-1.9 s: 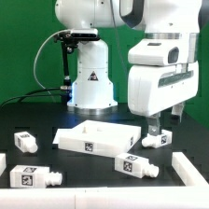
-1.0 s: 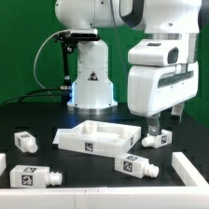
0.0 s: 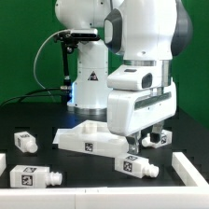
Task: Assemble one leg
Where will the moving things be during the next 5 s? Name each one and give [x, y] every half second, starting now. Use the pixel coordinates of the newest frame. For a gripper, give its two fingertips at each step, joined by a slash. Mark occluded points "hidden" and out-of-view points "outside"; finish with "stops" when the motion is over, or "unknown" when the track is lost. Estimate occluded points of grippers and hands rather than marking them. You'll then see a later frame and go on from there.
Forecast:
white threaded table leg: [136, 166] [136, 166] [136, 166] [165, 140] [180, 138] [191, 141] [186, 148] [184, 150] stops
gripper: [137, 152]/[153, 143] [128, 168]/[145, 159] [125, 170]/[136, 164] [149, 150]/[157, 147] [172, 130]/[181, 128] [182, 143]/[190, 141] [178, 152]/[186, 150] [164, 144]/[182, 138] [133, 127]/[148, 121] [124, 129]/[138, 123] [88, 150]/[101, 142]

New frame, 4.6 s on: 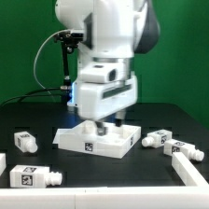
white square tabletop: [100, 138] [100, 139] [100, 139] [100, 140] [104, 123] [125, 118] [127, 124] [132, 137] [130, 144] [135, 167] [135, 170]
gripper: [110, 133]/[123, 126] [88, 152]/[101, 143] [88, 156]/[97, 149] [92, 153]/[93, 152] [88, 132]/[89, 131] [97, 123]/[99, 123] [93, 127]/[96, 126] [88, 139]/[90, 139] [87, 142]/[89, 142] [90, 170]/[93, 170] [90, 173]/[93, 173]

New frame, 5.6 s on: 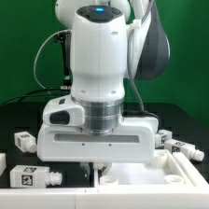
gripper: [93, 181]/[96, 181] [93, 180]/[104, 180] [93, 137]/[127, 137] [98, 137]/[132, 137] [130, 127]/[162, 128] [133, 123]/[164, 125] [134, 123]/[163, 125] [142, 124]/[165, 131] [147, 126]/[170, 132] [149, 134]/[172, 141] [155, 137]/[165, 140]

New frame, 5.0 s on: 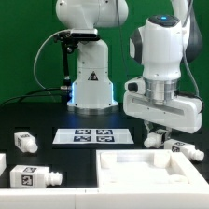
white threaded table leg: [156, 138] [144, 129] [138, 129] [136, 129] [134, 129] [131, 130] [125, 132] [118, 133] [111, 134] [105, 140] [104, 142]
gripper: [155, 137]/[165, 140] [137, 127]/[149, 128] [137, 127]/[148, 128] [131, 128]/[142, 128] [126, 129]/[137, 127] [125, 131]/[134, 128] [119, 135]/[120, 131] [116, 135]/[111, 131] [114, 136]/[106, 133] [109, 143]/[98, 140] [113, 145]/[93, 141]

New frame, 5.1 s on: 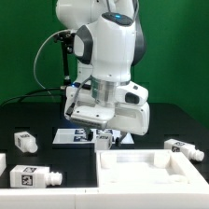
gripper: [113, 145]/[93, 141] [107, 133]/[83, 125] [105, 133]/[94, 122] [97, 132]/[100, 123] [91, 132]/[113, 126] [90, 131]/[118, 128] [93, 132]/[120, 134] [89, 129]/[115, 130] [88, 131]/[114, 133] [93, 139]/[119, 141] [98, 141]/[118, 143]

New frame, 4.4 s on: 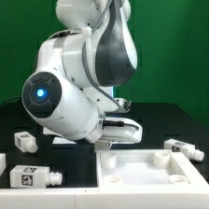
white threaded table leg: [104, 142] [107, 142] [111, 136] [118, 117] [120, 119] [126, 120] [144, 116] [156, 116] [161, 124] [167, 132] [176, 144]
gripper: [93, 138]/[118, 140] [98, 141]/[119, 143] [105, 136]/[117, 136] [113, 117]/[125, 116] [116, 115]/[130, 113] [114, 119]/[129, 117] [136, 111]/[152, 110] [144, 112]/[161, 110] [155, 111]/[171, 109] [157, 125]/[174, 123] [167, 139]/[183, 137]

